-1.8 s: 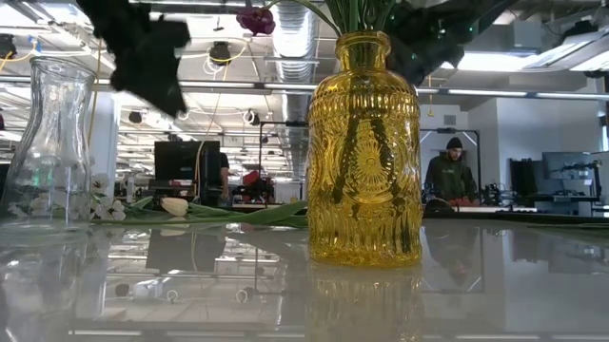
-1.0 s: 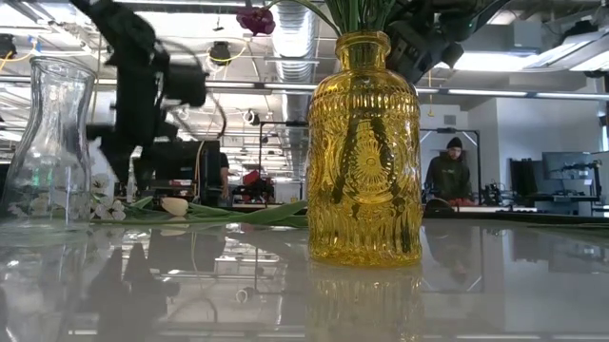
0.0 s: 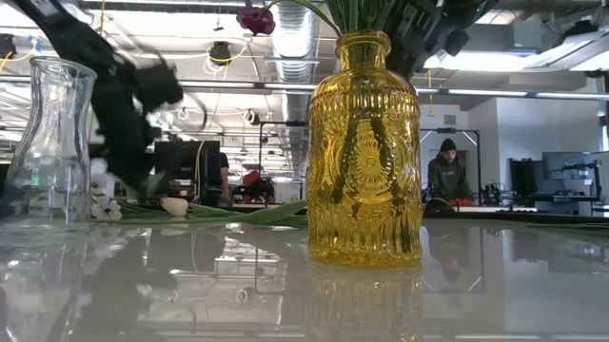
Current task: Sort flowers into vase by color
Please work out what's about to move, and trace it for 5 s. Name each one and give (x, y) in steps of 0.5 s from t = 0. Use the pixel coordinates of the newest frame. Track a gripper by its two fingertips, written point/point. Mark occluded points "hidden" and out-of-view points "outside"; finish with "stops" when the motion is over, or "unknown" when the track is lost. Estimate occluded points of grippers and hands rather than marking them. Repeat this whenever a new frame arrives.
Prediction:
yellow glass vase: (364, 157) (364, 157) (364, 157) (364, 157) (364, 157) (364, 157) (364, 157) (363, 157) (362, 157) (357, 157) (347, 158)
purple flower bunch: (350, 76) (350, 76) (350, 76) (350, 76) (350, 76) (350, 76) (350, 76) (349, 76) (348, 76) (344, 76) (337, 76)
dark single-stem flower: (156, 182) (171, 87) (229, 29) hidden hidden hidden hidden hidden hidden (353, 13) (344, 22)
robot's left gripper: (149, 191)/(149, 191) (195, 63)/(195, 63) (250, 12)/(250, 12) outside outside outside outside outside outside outside outside
robot's right gripper: (345, 90)/(345, 91) (367, 62)/(366, 64) (416, 64)/(416, 65) (481, 6)/(480, 7) (507, 15)/(505, 17) outside/(498, 2) outside (473, 12)/(472, 14) (409, 50)/(408, 52) stops

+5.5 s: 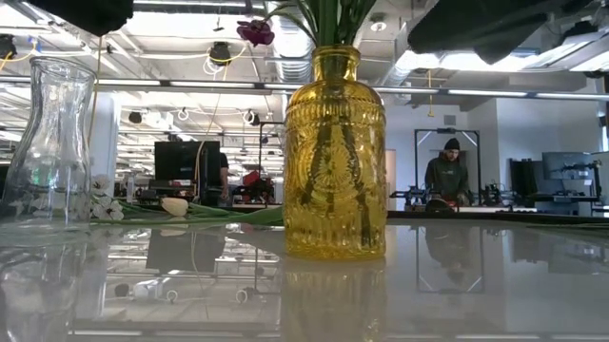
dark single-stem flower: (335, 28) (327, 33) (325, 43) (325, 50) (325, 60) stops
robot's left gripper: outside outside outside outside outside outside outside outside (175, 68)/(175, 65) (186, 119)/(185, 116) (189, 115)/(188, 110)
robot's right gripper: (418, 43)/(417, 44) outside outside outside outside outside outside outside outside outside (540, 139)/(538, 138)

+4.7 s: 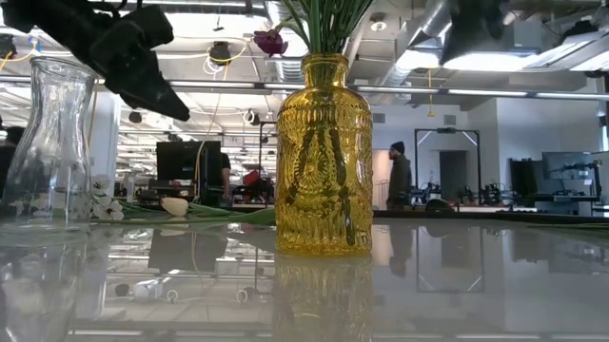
white flower bunch: (585, 225) (585, 225) (585, 225) (585, 225) (590, 224) (552, 141) (414, 33) (322, 4) (289, 3) (267, 8) (268, 10)
robot's left gripper: (189, 115)/(188, 111) (189, 115)/(187, 110) (191, 111)/(189, 105) (191, 111)/(189, 105) (191, 111)/(189, 105) (207, 83)/(205, 74) (219, 57)/(216, 47) outside outside outside (279, 2)/outside
robot's right gripper: (440, 64)/(441, 64) (582, 163)/(580, 163) outside outside/(591, 200) outside (596, 174)/(594, 174) (433, 69)/(433, 69) outside outside outside outside

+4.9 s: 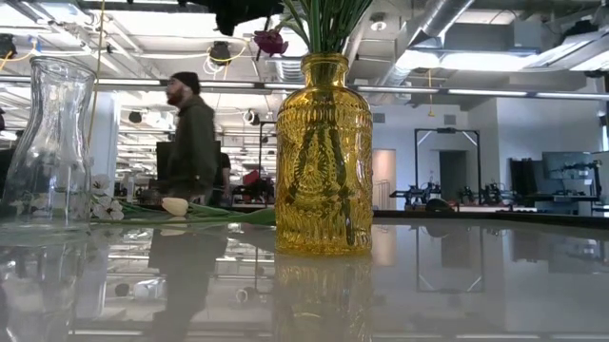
white flower bunch: (267, 10) (270, 10) (270, 10) hidden hidden (72, 8) (85, 27) (90, 60) (88, 68) stops
robot's left gripper: (281, 7)/outside outside outside outside outside outside outside (112, 4)/outside (110, 24)/(92, 2) (112, 74)/(107, 63) (129, 132)/(130, 133)

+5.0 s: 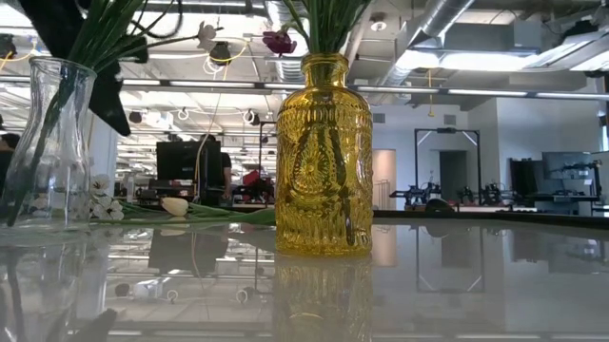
white flower bunch: (90, 203) (90, 203) (90, 203) (90, 203) (108, 201) (137, 197) (162, 161) (174, 64) hidden hidden hidden
robot's left gripper: (129, 132)/(130, 133) (142, 134)/(143, 137) (136, 171)/(121, 171) (143, 193)/(128, 192) (131, 213)/(115, 211) (120, 217)/(119, 217) (136, 175)/(136, 175) (172, 97)/(172, 97) outside outside outside
robot's right gripper: outside outside outside/(397, 17) (426, 8)/(396, 37) (417, 17)/(390, 44) (410, 19)/(384, 44) (409, 20)/(384, 45) (404, 23)/(382, 49) (398, 25)/(381, 52) (391, 23)/(377, 51) (388, 21)/(375, 50)

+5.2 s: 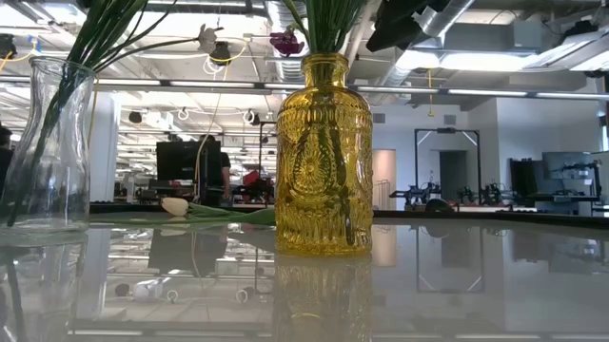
white flower bunch: hidden (67, 14) (66, 23) (71, 34) (76, 51) (77, 59) (78, 68) stops
robot's left gripper: outside outside outside (82, 22)/outside (34, 30)/outside outside outside (250, 88)/(256, 86) (261, 160)/(263, 160) (248, 202)/(248, 205) (240, 216)/(240, 217)
robot's right gripper: (387, 20)/(373, 49) (387, 20)/(373, 49) (387, 20)/(373, 49) (387, 20)/(373, 49) (386, 22)/(372, 50) (386, 22)/(372, 49) (381, 17)/(367, 45) (408, 21)/(389, 51) (428, 9)/(403, 42) (433, 4)/(406, 38) (433, 4)/(405, 38)

